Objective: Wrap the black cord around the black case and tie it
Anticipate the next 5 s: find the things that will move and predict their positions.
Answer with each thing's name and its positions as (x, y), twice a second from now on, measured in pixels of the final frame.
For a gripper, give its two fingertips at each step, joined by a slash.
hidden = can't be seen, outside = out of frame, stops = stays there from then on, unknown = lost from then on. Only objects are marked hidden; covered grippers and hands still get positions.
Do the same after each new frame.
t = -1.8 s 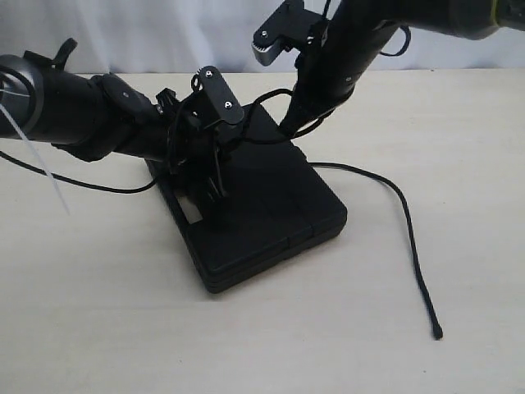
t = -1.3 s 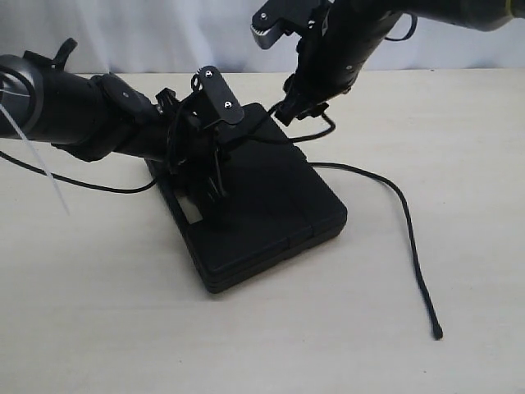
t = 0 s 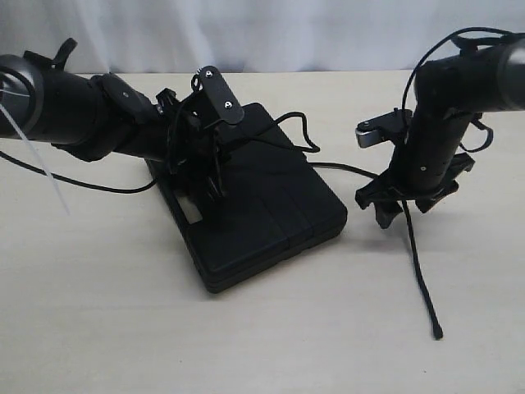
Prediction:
black plastic case: (248, 199) (255, 195) (261, 192) (268, 188) (279, 184) stops
black cord: (326, 175) (326, 165) (325, 156) (325, 146) (327, 146) (329, 149) (331, 160) (333, 171) (333, 170) (332, 171) (349, 164)
robot's left gripper: (223, 151)/(227, 158) (223, 151)/(227, 158) (223, 146)/(225, 155) (249, 144)/(248, 153) (259, 127)/(256, 136) (263, 122)/(261, 131) (263, 120)/(262, 129) (262, 120)/(261, 129) (261, 124)/(260, 133) (258, 123)/(257, 132) (256, 123)/(256, 132)
robot's right gripper: (380, 225)/(418, 210) (381, 214)/(385, 213) (371, 103)/(373, 106) (386, 56)/(387, 59) (382, 51)/(383, 54) (371, 81)/(373, 84) (333, 128)/(335, 129) (349, 148)/(362, 146) (382, 188)/(409, 181) (345, 209)/(375, 198) (378, 203)/(381, 201)

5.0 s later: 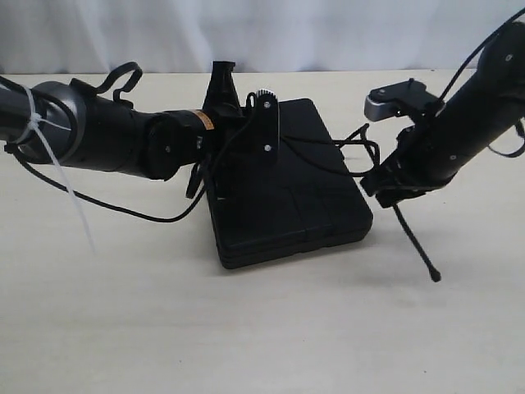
black plastic case: (281, 183) (281, 183) (281, 183) (281, 183) (281, 183) (281, 183) (196, 180) (161, 172) (160, 172) (163, 170) (173, 170)
black cord: (349, 164) (351, 143) (346, 140) (346, 140) (346, 140) (345, 140) (309, 158) (277, 157) (277, 159) (280, 160) (286, 161)
robot's left gripper: (256, 123)/(256, 132) (238, 110)/(246, 139) (172, 92)/(213, 112) (278, 147)/(303, 164) (182, 160)/(217, 164) (192, 182)/(225, 185) (143, 158)/(153, 159) (97, 162)/(108, 162) (95, 161)/(107, 160) (86, 163)/(114, 161) (83, 145)/(114, 142)
robot's right gripper: (378, 203)/(381, 201) (424, 139)/(428, 138) (417, 98)/(421, 97) (417, 100)/(421, 99) (417, 100)/(421, 99) (416, 98)/(420, 97) (452, 98)/(456, 97) (510, 142)/(514, 142) (506, 153)/(510, 153) (510, 151)/(514, 151) (515, 149)/(519, 149)

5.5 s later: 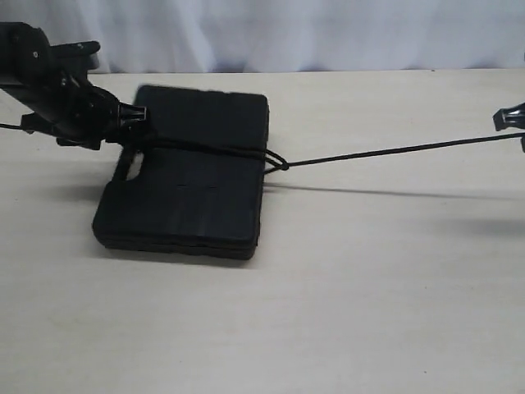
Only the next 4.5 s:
black plastic case: (186, 172) (204, 181) stops
black cord: (294, 163) (303, 169) (310, 174) stops
robot's left gripper: (101, 145)/(132, 143) (105, 122)/(136, 124) (37, 90)/(73, 90) (31, 160)/(32, 160) outside outside outside outside outside outside
robot's right gripper: (523, 148)/outside outside outside (498, 152)/(502, 152) outside outside outside outside outside outside

